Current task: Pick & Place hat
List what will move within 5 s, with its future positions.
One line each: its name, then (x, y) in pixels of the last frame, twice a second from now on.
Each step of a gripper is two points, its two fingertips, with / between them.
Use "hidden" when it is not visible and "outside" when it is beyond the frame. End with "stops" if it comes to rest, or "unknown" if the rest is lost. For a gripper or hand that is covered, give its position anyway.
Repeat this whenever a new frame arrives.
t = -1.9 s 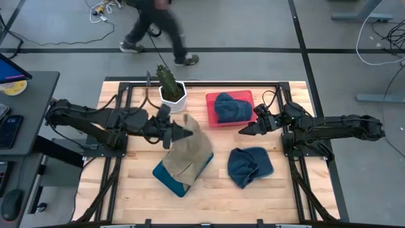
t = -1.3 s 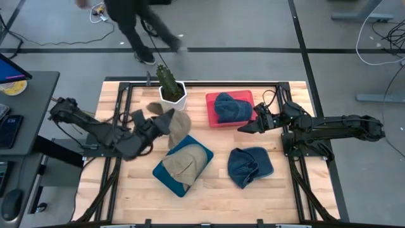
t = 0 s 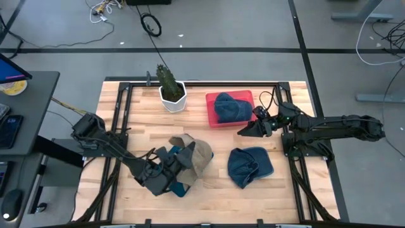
beige cap: (192, 156) (189, 158) (188, 159) (188, 160) (188, 164) stops
robot's left gripper: (194, 141)/(194, 141) (193, 146)/(194, 146) (192, 147)/(193, 147) (192, 150)/(193, 150) (196, 152)/(197, 153) (195, 155)/(196, 155) (192, 153)/(198, 157) (189, 153)/(197, 161) (181, 159)/(190, 166) (174, 158)/(183, 159) (181, 161)/(189, 161)

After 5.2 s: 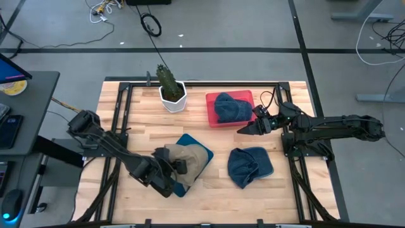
robot's left gripper: (177, 163)/(185, 162) (166, 176)/(175, 177) (170, 148)/(174, 147) (181, 126)/(181, 127) (183, 122)/(184, 122) (184, 114)/(185, 115) (189, 113)/(189, 114) stops
robot's right gripper: (240, 132)/(237, 132) (241, 132)/(237, 132) (241, 133)/(238, 133) (244, 136)/(240, 136) (254, 153)/(254, 153) (269, 161)/(269, 161) (273, 169)/(273, 169) (265, 180)/(265, 173) (262, 181)/(260, 165) (262, 174)/(261, 169) (266, 173)/(266, 173)

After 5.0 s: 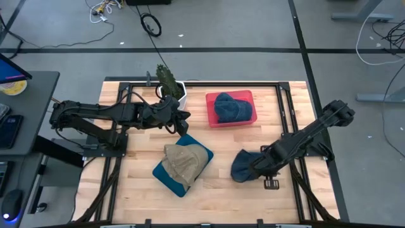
blue denim cap: (250, 166) (244, 154) (235, 148) (232, 144) (229, 144) (228, 144) (218, 148) (212, 141) (213, 116) (209, 102) (205, 97)
robot's left gripper: (189, 113)/(190, 114) (197, 122)/(197, 123) (205, 124)/(204, 134) (206, 128)/(202, 141) (211, 127)/(207, 140) (210, 133)/(208, 137) (208, 139)/(207, 140) (210, 136)/(209, 136) (206, 105)/(206, 106) (200, 98)/(200, 98) (198, 91)/(198, 91)
robot's right gripper: (266, 173)/(266, 173) (259, 162)/(259, 162) (249, 154)/(249, 154) (248, 150)/(248, 150) (245, 149)/(244, 149) (243, 149)/(243, 149) (251, 154)/(247, 151) (261, 144)/(259, 138) (249, 133)/(250, 127) (236, 123)/(231, 118) (229, 116)/(225, 112)

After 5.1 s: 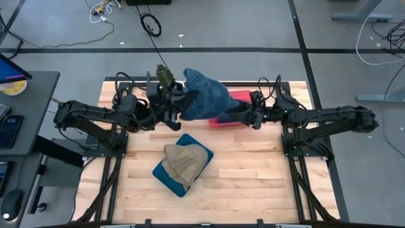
blue denim cap: (204, 97) (207, 98) (210, 100) (214, 100) (220, 97) (225, 98) (228, 102) (231, 104) (230, 104) (228, 104) (227, 104)
robot's left gripper: (197, 90)/(198, 90) (199, 90)/(199, 91) (200, 90)/(200, 90) (201, 91)/(201, 92) (198, 100)/(200, 111) (189, 102)/(191, 114) (189, 103)/(191, 114) (190, 108)/(192, 118) (191, 110)/(192, 121) (190, 106)/(192, 116) (190, 102)/(192, 112)
robot's right gripper: (228, 115)/(225, 111) (234, 104)/(228, 101) (232, 105)/(228, 102) (230, 107)/(230, 106) (240, 101)/(240, 101) (243, 105)/(243, 105) (245, 99)/(245, 99) (241, 97)/(241, 97) (239, 97)/(239, 97) (237, 102)/(237, 102) (237, 102)/(237, 102)

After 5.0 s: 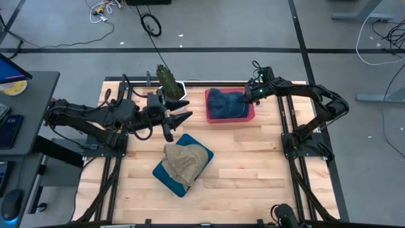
robot's left gripper: (190, 102)/(192, 112) (190, 102)/(192, 112) (190, 103)/(192, 112) (190, 104)/(193, 114) (189, 100)/(192, 108) (188, 106)/(189, 107) (185, 108)/(185, 108) (162, 108)/(162, 108) (150, 113)/(150, 113) (146, 114)/(146, 114) (154, 122)/(154, 122)
robot's right gripper: (237, 102)/(237, 102) (239, 100)/(243, 102) (245, 95)/(249, 96) (250, 102)/(251, 102) (252, 106)/(252, 106) stops

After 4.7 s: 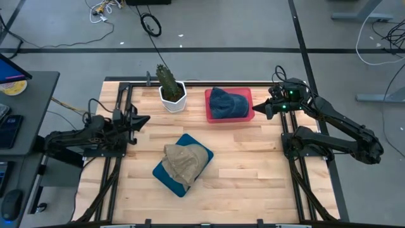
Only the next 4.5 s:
robot's left gripper: (150, 117)/(150, 117) (155, 122)/(155, 122) (156, 123)/(156, 124) (158, 128)/(158, 129) stops
robot's right gripper: (252, 109)/(253, 108) (252, 109)/(253, 108) (252, 109)/(253, 108) (252, 109)/(252, 109) (251, 109)/(252, 109) (252, 115)/(252, 115) (251, 124)/(251, 124) (262, 134)/(262, 134) (270, 134)/(270, 134) (261, 138)/(261, 138)

